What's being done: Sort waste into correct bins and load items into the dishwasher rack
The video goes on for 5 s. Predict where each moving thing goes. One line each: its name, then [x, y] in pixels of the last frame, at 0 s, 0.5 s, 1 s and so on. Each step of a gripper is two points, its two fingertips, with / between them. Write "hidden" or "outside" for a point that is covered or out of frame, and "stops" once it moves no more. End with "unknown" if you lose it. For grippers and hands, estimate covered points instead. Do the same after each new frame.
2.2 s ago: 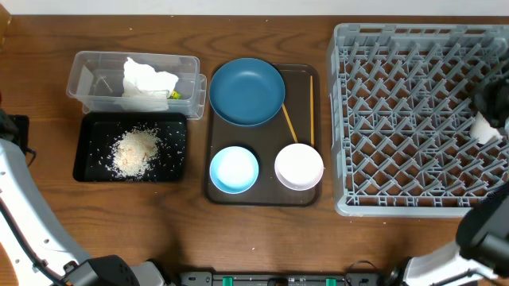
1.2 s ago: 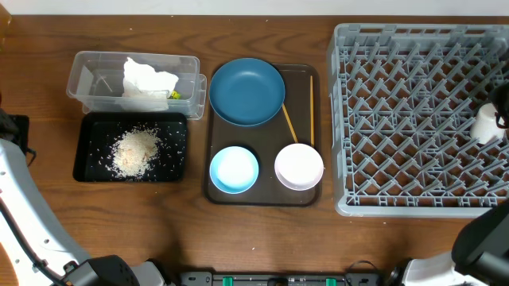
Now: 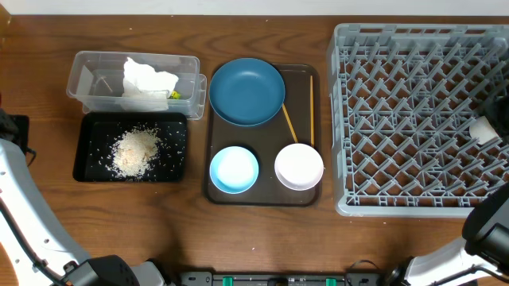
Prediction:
pink bowl: [299, 167] [299, 167] [299, 167] [299, 167] [299, 167] [299, 167] [299, 167] [302, 160] [309, 111] [438, 49] [482, 46]
robot's right gripper: [507, 125]/[507, 125] outside [344, 80]/[369, 83] [265, 156]/[290, 146] [273, 190]/[293, 179] [277, 188]/[291, 176] [285, 194]/[294, 187] [282, 184]/[282, 184] [292, 113]/[292, 113] [424, 38]/[424, 38] [473, 38]/[473, 38]

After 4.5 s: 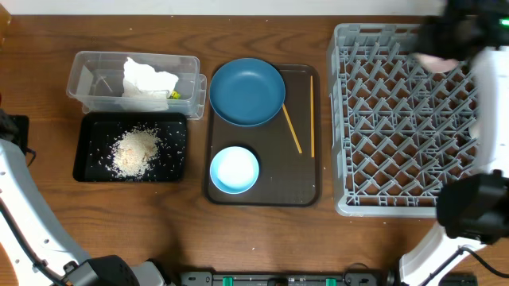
pink bowl: [438, 49] [482, 46] [470, 52] [460, 64] [457, 75] [453, 87] [452, 90] [451, 93] stops
robot's right gripper: [424, 38]/[424, 38] [473, 38]/[473, 38] [457, 46]/[457, 46] [459, 57]/[459, 59] [469, 72]/[472, 81] [481, 60]/[485, 65] [461, 77]/[465, 81] [467, 60]/[476, 71] [317, 60]/[336, 61] [226, 167]/[247, 151] [215, 195]/[228, 173]

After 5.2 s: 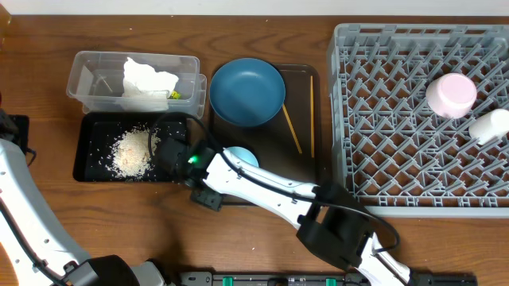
light blue bowl: [234, 170] [234, 170] [216, 144] [328, 97] [423, 68] [454, 111] [454, 120] [446, 118] [449, 122] [464, 130] [469, 145]
robot's right gripper: [215, 200]/[225, 179] [224, 193]/[226, 190] [204, 162]/[204, 162] [325, 57]/[325, 57] [403, 50]/[403, 50] [445, 101]/[445, 101] [442, 110]/[442, 110] [448, 113]/[448, 113] [451, 116]/[451, 116] [466, 134]/[469, 142] [494, 134]/[504, 147]

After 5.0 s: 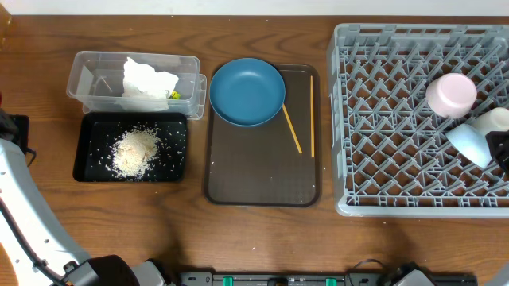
light blue bowl: [469, 145] [470, 145] [469, 147] [463, 153] stops
dark blue plate: [247, 92] [247, 92] [247, 92] [247, 92] [247, 92] [247, 92] [247, 92] [247, 92] [247, 93] [247, 102] [254, 89]
robot's right gripper: [494, 134]/[504, 147] outside [486, 134]/[486, 134] [469, 151]/[469, 151] [431, 81]/[445, 88] [323, 90]/[348, 88] [281, 110]/[300, 100] [291, 134]/[298, 130] [291, 136]/[298, 132] [296, 134]/[296, 134] [306, 122]/[306, 122]

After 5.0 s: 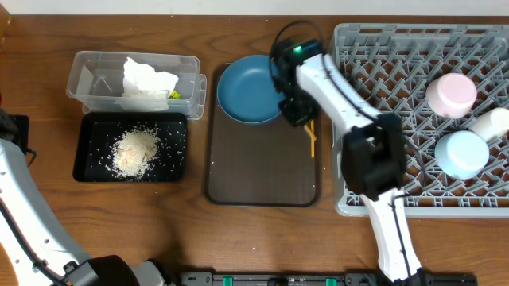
wooden chopstick: [291, 106] [323, 68] [363, 68] [349, 75] [346, 96] [348, 96] [349, 95] [349, 95] [350, 94] [351, 84] [351, 84]
robot's right gripper: [306, 122]/[306, 122] [336, 84]/[336, 84] [366, 85]/[366, 85] [352, 95]/[352, 95] [343, 101]/[361, 102] [334, 91]/[351, 92] [354, 51]/[367, 54] [351, 40]/[364, 44] [348, 53]/[359, 56] [355, 53]/[358, 54] [353, 50]/[364, 52]

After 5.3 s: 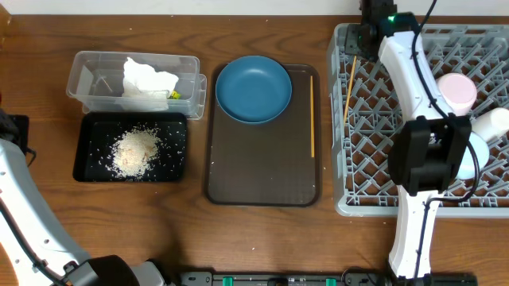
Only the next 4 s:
robot's right gripper: [355, 45]/[370, 47] [344, 80]/[349, 80] [347, 86]/[354, 88] [346, 82]/[353, 84] [346, 82]/[353, 84] [346, 83]/[352, 84] [348, 85]/[351, 85] [349, 86]/[349, 86] [361, 65]/[361, 65]

